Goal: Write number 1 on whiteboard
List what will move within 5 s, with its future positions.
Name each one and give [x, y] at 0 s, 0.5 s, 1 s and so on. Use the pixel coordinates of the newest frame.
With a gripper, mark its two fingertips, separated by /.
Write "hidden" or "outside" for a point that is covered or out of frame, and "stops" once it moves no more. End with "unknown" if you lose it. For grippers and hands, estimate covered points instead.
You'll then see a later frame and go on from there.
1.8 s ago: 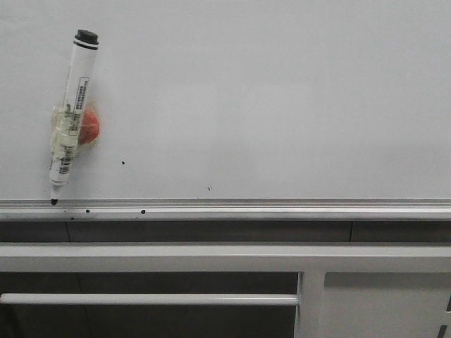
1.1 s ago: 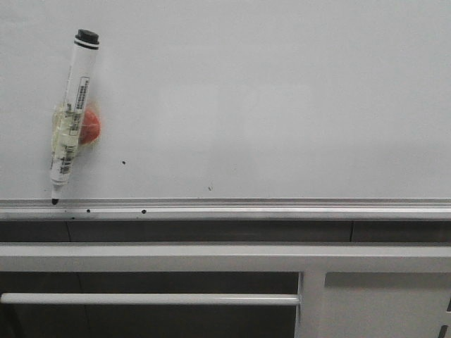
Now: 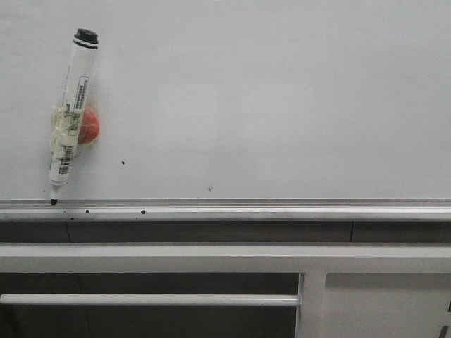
white marker with taped red magnet: [73, 116] [73, 116] [73, 116] [73, 116] [73, 116] [73, 116] [73, 116] [73, 116] [73, 116] [101, 118] [170, 121]
left gripper: outside outside outside outside outside outside [52, 177]/[21, 165] [77, 175]/[38, 159] [93, 171]/[54, 155] [111, 168]/[83, 153] [165, 168]/[142, 146]

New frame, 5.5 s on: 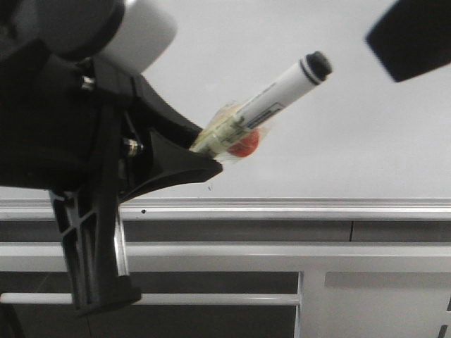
white marker with taped red magnet: [239, 123] [242, 119] [246, 116] [295, 97] [355, 75] [416, 53] [436, 60] [435, 52] [424, 19] [394, 51] [357, 127]
left gripper: [219, 168]/[202, 139] [225, 166]/[206, 136] [230, 163]/[211, 132] outside outside outside outside outside outside outside outside
right gripper: [386, 68]/[371, 39] [335, 79]/[321, 54] [284, 91]/[272, 69] outside outside outside outside outside outside outside [391, 120]/[387, 99]

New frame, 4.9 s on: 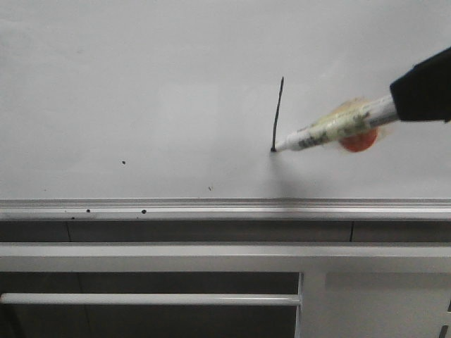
white marker with taped red magnet: [360, 118] [348, 160] [331, 183] [252, 116] [204, 71] [182, 54] [181, 41] [188, 25] [197, 19] [172, 5] [100, 7]
left gripper: outside outside [45, 81]/[23, 35] [113, 178]/[87, 95] [167, 149]/[131, 74] [175, 129]/[135, 54] [175, 131]/[136, 55] [172, 125]/[137, 61] [165, 111]/[138, 73] [152, 96]/[124, 65] [108, 93]/[79, 81]
right gripper: [397, 111]/[393, 90] [379, 154]/[372, 131] [379, 161]/[367, 134] [287, 83]/[274, 59] [242, 29]/[235, 10] [219, 14]/[220, 1] [215, 8]/[220, 0] outside outside outside outside

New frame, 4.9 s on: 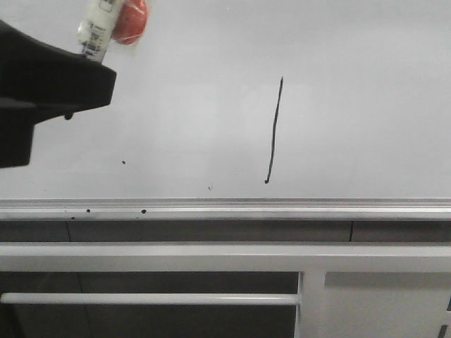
white marker with taped red magnet: [109, 2] [65, 26] [94, 97] [107, 131] [95, 111] [85, 103] [84, 103] [87, 104] stops
left gripper: [113, 87]/[85, 73] [90, 120]/[56, 111] [112, 182]/[79, 176] [126, 217]/[98, 205] [129, 210]/[112, 182] [126, 199]/[111, 172] [126, 196]/[115, 170] [126, 194]/[120, 168] [108, 200]/[114, 172] [46, 201]/[70, 167] [11, 219]/[39, 165]

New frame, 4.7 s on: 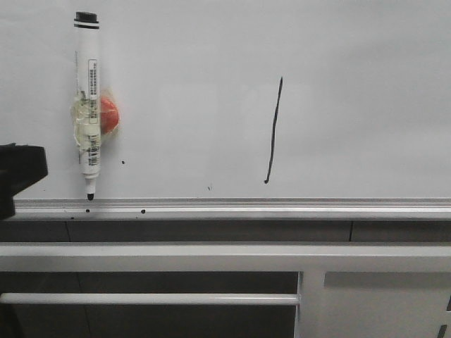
left gripper: [13, 199]/[45, 161] [10, 232]/[35, 168] outside outside outside outside outside outside outside outside outside
right gripper: outside [449, 134]/[443, 84] [448, 272]/[443, 217] [448, 299]/[443, 243] stops

